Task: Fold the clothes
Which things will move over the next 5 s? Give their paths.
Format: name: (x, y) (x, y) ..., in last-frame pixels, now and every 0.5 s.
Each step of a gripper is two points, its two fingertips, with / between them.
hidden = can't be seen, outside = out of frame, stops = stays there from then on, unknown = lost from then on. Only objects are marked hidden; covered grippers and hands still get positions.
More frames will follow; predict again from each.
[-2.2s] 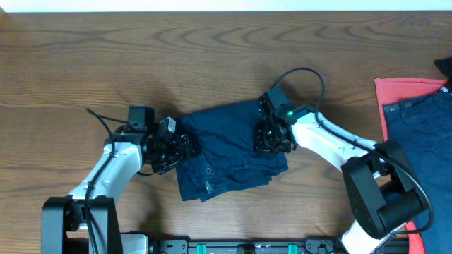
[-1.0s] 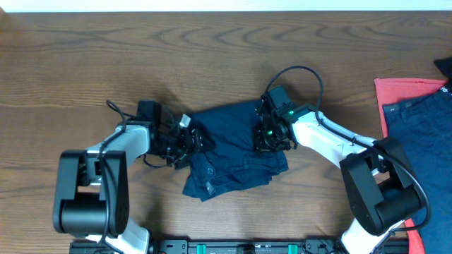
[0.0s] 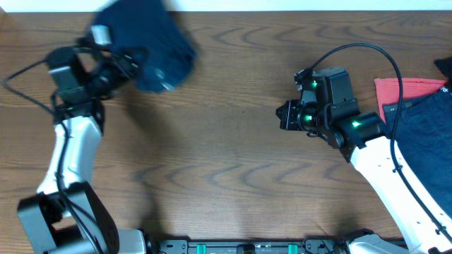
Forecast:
folded navy shorts: (143, 44) (126, 64) (128, 65) (125, 68) (124, 72) stops
robot's left gripper: (142, 48)/(143, 47) (119, 78)/(119, 77) (121, 85)/(119, 71) (111, 124)/(119, 99) (160, 134)/(192, 140) (174, 140)/(207, 161) (172, 138)/(206, 158) stops
robot's right gripper: (277, 111)/(277, 111) (278, 118)/(278, 118) (279, 122)/(279, 122) (279, 121)/(279, 121) (274, 109)/(278, 108) (275, 104)/(309, 89) (278, 112)/(312, 97) (279, 116)/(314, 102) (293, 105)/(332, 90) (299, 148)/(335, 135) (298, 154)/(332, 141)

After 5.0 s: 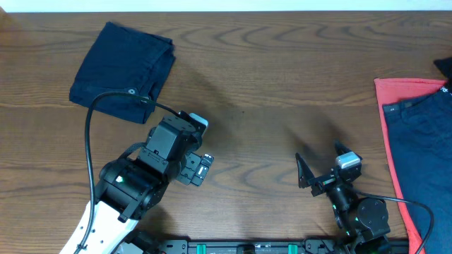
robot's left gripper: (171, 137)/(205, 158) (171, 137)/(205, 158) (149, 141)/(187, 156) (99, 129)/(146, 130) (113, 141)/(156, 143) (129, 142)/(166, 145) stops

